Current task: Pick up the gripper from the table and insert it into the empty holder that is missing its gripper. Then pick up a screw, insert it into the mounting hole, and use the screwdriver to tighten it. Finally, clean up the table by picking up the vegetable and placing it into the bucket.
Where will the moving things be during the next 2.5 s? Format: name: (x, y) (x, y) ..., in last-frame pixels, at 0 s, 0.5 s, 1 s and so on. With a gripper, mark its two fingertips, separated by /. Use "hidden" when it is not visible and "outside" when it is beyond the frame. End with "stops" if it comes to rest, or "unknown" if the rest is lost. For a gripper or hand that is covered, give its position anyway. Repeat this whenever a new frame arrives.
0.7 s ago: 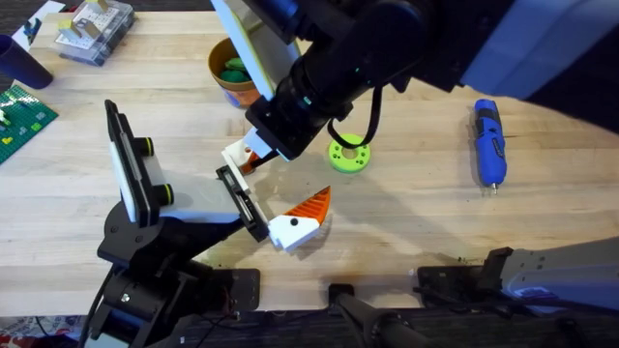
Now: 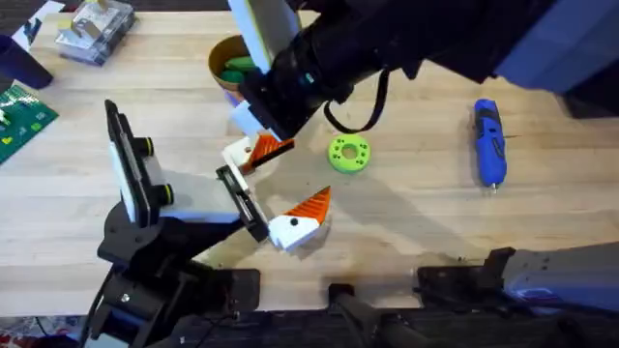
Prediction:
right gripper: (273, 134)/(262, 126) (273, 145)/(263, 137) (270, 153)/(261, 145) (269, 154)/(259, 146) (265, 157)/(256, 150) (260, 162)/(251, 156)

